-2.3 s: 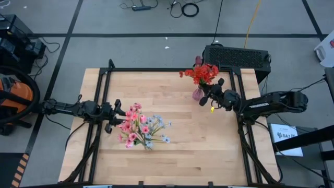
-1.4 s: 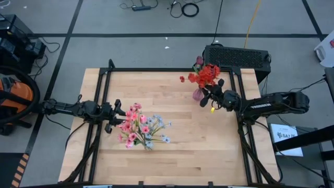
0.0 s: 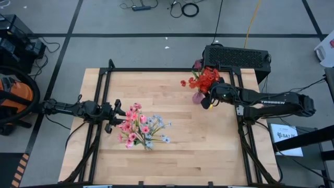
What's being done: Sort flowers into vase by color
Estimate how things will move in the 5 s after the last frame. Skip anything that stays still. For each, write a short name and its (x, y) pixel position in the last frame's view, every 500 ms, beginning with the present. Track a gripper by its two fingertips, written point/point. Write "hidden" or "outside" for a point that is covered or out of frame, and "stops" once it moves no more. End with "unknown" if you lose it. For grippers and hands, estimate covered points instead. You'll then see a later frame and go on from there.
robot's right gripper: (199, 90)/(201, 88) (202, 92)/(203, 90) (204, 91)/(205, 90) (206, 93)/(207, 92) (206, 99)/(209, 94) (212, 103)/(215, 97) (212, 110)/(212, 107) (204, 113)/(204, 113) stops

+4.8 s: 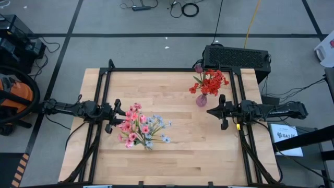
robot's left gripper: (130, 117)/(129, 122) (131, 111)/(130, 116) (131, 104)/(131, 108) stops

